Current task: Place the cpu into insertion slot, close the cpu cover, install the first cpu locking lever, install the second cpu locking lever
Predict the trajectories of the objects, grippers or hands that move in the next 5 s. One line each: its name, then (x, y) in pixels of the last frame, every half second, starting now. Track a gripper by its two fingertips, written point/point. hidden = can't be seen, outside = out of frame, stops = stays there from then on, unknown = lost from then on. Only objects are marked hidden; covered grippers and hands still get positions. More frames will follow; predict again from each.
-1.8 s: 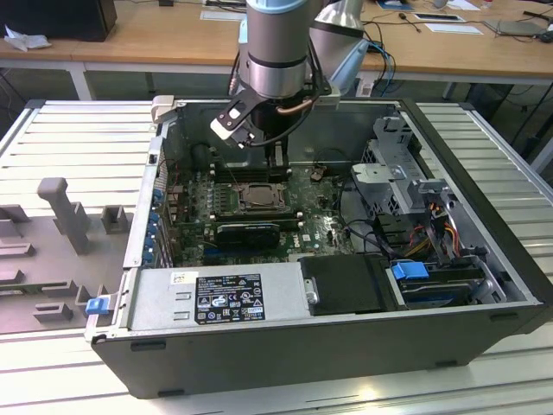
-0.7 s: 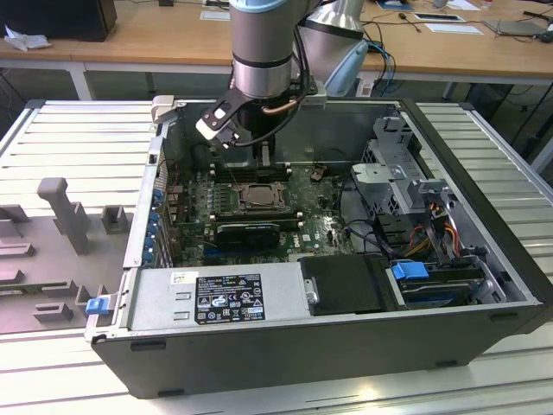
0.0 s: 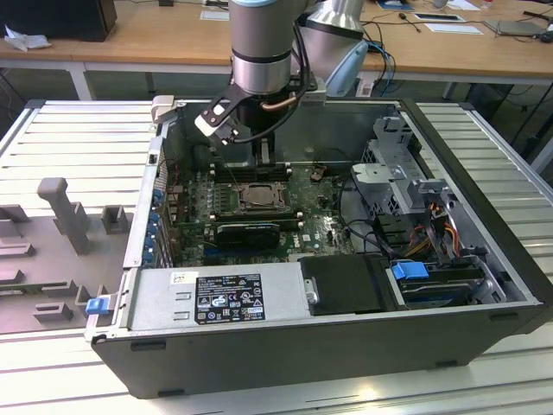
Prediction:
gripper: (263, 181)/(263, 180) (263, 175)/(263, 175) (264, 170)/(264, 170) (264, 161)/(264, 161) stops

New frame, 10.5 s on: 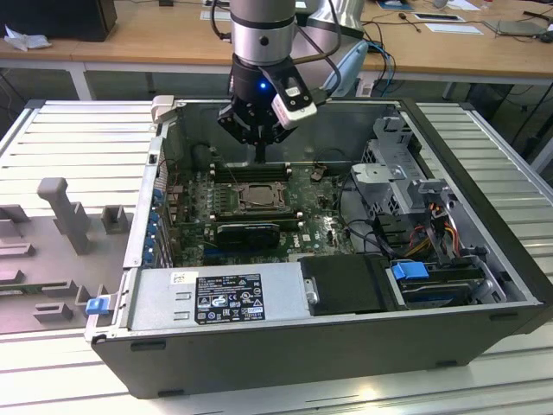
gripper: (260, 162)/(260, 162) (260, 162)/(259, 162) (259, 162)/(259, 162) (256, 162)/(255, 162) (246, 164)/(245, 164) (242, 164)/(241, 164) (236, 165)/(236, 165) (229, 167)/(229, 167) (223, 169)/(223, 169) (218, 169)/(217, 169) (216, 169)/(215, 169)

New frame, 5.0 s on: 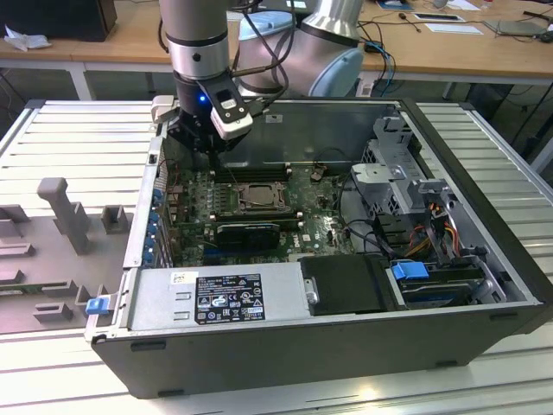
metal CPU locking lever: (230, 172) (230, 172) (231, 172) (232, 171) (234, 171) (235, 171) (235, 171) (236, 170) (240, 171) (250, 174) (252, 175)
gripper: (216, 169)/(215, 169) (216, 166)/(215, 166) (218, 164)/(218, 164) (220, 164)/(220, 164) (222, 164)/(222, 164) (225, 165)/(225, 165) (228, 165)/(227, 165) (230, 166)/(229, 166) (234, 166)/(234, 166) (247, 166)/(246, 166) (252, 166)/(251, 166)

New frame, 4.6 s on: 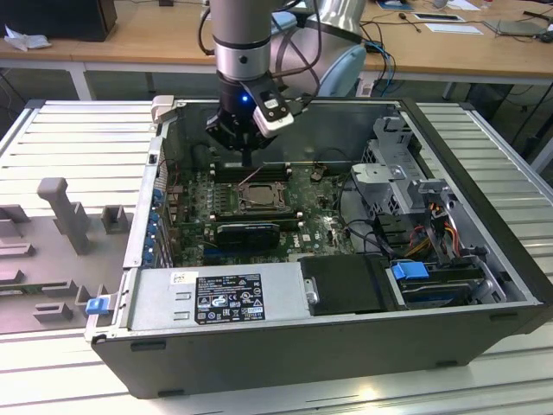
gripper: (248, 166)/(247, 166) (252, 167)/(252, 167) (253, 169)/(253, 169) (255, 170)/(255, 170) (255, 170)/(255, 170) (255, 170)/(255, 170) (255, 171)/(255, 171) (258, 172)/(257, 172) (260, 173)/(260, 173) stops

